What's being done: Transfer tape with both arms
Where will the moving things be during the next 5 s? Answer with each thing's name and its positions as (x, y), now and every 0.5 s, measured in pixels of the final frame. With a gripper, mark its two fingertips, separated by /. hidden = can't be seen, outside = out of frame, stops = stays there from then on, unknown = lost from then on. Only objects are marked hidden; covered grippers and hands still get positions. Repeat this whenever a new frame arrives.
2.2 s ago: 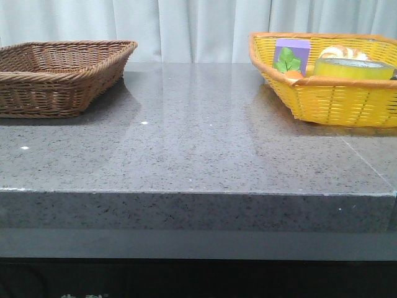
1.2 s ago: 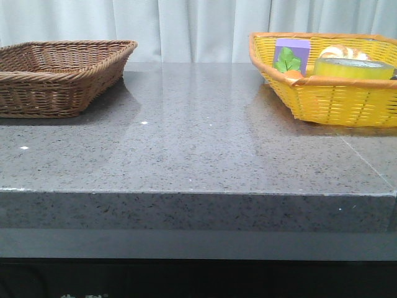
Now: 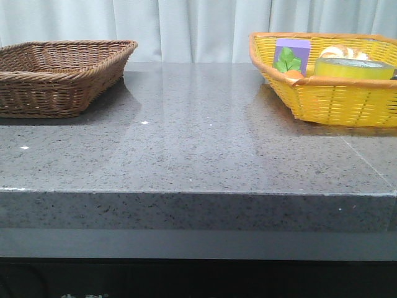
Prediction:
yellow tape roll: (354, 78) (354, 78) (354, 78) (354, 78) (354, 78) (354, 78) (356, 62) hidden hidden (189, 63) (190, 99)
robot's right gripper: outside outside outside outside (382, 41)/outside (362, 75)/(392, 78) (373, 81)/(387, 83) outside outside (203, 66)/(215, 65) (198, 84)/(220, 80)

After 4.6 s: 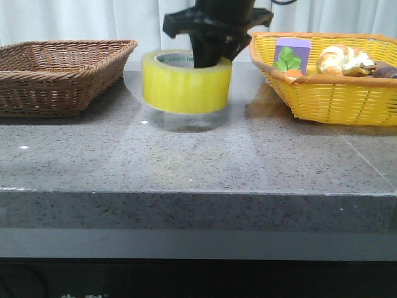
yellow tape roll: (187, 82) (190, 104) (190, 104) (190, 104) (190, 104) (190, 104) (190, 104) (190, 104) (191, 105) (149, 88) (94, 66)
robot's left gripper: outside outside outside outside outside outside (172, 26)/(196, 43) (200, 96)/(223, 114) (204, 113)/(212, 119) (201, 61)/(208, 67) outside
robot's right gripper: (205, 78)/(217, 76) (197, 68)/(222, 64) outside outside outside stops

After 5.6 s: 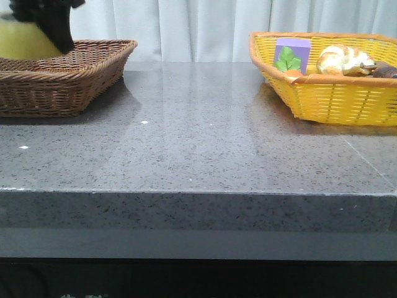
yellow tape roll: (26, 39) (36, 55) (46, 71) stops
robot's left gripper: (48, 44)/(58, 46) (60, 73)/(70, 75) (55, 58)/(72, 61) outside outside stops

